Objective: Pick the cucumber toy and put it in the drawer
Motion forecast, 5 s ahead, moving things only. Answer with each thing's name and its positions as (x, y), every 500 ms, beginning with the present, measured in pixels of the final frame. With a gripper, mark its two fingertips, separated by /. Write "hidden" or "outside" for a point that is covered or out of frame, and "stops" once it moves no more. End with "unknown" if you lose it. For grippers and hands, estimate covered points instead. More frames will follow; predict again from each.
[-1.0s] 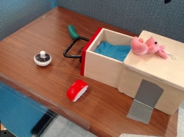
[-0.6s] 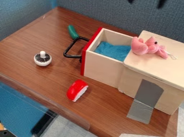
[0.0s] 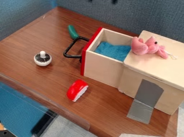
green cucumber toy: (73, 32) (73, 32) (73, 32) (73, 32) (73, 32) (71, 30) (79, 21) (104, 10) (121, 23) (120, 31) (118, 40)
black robot gripper: (90, 2)/(114, 4) (83, 12)/(103, 14) (76, 19)/(96, 21) (70, 27)/(89, 27) (64, 35)/(81, 34) (65, 36)/(78, 35) (74, 26)/(85, 27) (97, 15)/(109, 16) (114, 28)/(127, 30) (112, 37)/(125, 39) (110, 45)/(124, 48)

